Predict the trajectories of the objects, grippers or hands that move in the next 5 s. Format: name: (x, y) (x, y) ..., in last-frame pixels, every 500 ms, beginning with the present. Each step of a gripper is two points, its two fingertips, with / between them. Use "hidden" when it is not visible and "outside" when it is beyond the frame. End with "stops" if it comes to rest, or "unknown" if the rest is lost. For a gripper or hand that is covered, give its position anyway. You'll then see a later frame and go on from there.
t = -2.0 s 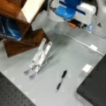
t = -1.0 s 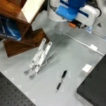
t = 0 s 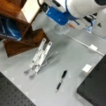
cream spiral notebook: (33, 7) (33, 7) (33, 7) (33, 7) (33, 7) (33, 7) (33, 7) (33, 7) (33, 9) (39, 15) (42, 21)
gripper: (52, 9)/(65, 21) (45, 3)/(59, 14) (41, 0)/(54, 10) outside/(53, 7) outside/(50, 2) outside outside outside outside (50, 2)/(51, 3) (51, 11)/(52, 11)

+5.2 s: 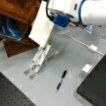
cream spiral notebook: (43, 23) (45, 30) (45, 36) (44, 40) (43, 46) (40, 53) (39, 58) stops
gripper: (52, 13)/(53, 14) (54, 20)/(55, 20) (54, 29)/(54, 29) (53, 34)/(54, 34) (52, 37)/(53, 37) (52, 37)/(53, 38) (49, 37)/(54, 38) (48, 36)/(54, 38) (53, 33)/(60, 37) (58, 27)/(67, 34) (67, 25)/(78, 34)

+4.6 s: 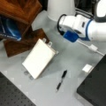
gripper: (59, 27)/(69, 34) (69, 24)/(80, 33) (77, 19)/(90, 28) (85, 20)/(99, 28) (87, 19)/(101, 25) (89, 18)/(100, 23) (93, 22)/(96, 24) (93, 30)/(94, 30) (93, 36)/(93, 36) (94, 38)/(95, 38) (94, 41)/(94, 41)

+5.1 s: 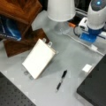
gripper: (93, 41)/(94, 41) (93, 42)/(93, 42) (92, 44)/(92, 44) (91, 46)/(91, 46) (90, 45)/(90, 45) (92, 39)/(92, 39) (92, 36)/(92, 36) (92, 34)/(92, 34) (87, 31)/(97, 35) (85, 32)/(99, 37) (82, 37)/(97, 42)

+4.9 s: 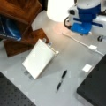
gripper: (84, 35)/(99, 40) (76, 46)/(91, 50) (74, 58)/(86, 60) (77, 61)/(89, 63) (80, 63)/(92, 64) (82, 64)/(93, 63) (83, 66)/(94, 65) (81, 68)/(91, 66) (83, 69)/(92, 67) (84, 71)/(93, 68) (84, 70)/(92, 67)

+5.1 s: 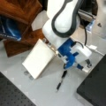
black box lid with white handle: (99, 84) (99, 84) (99, 84) (99, 84) (99, 83) (100, 82) (102, 81) hidden hidden hidden hidden
gripper: (84, 70)/(92, 67) (87, 69)/(88, 68) (88, 68)/(88, 68) (88, 68)/(89, 68) (90, 66)/(90, 66) (91, 65)/(92, 65) (94, 64)/(95, 63) (99, 63)/(100, 62) outside outside outside

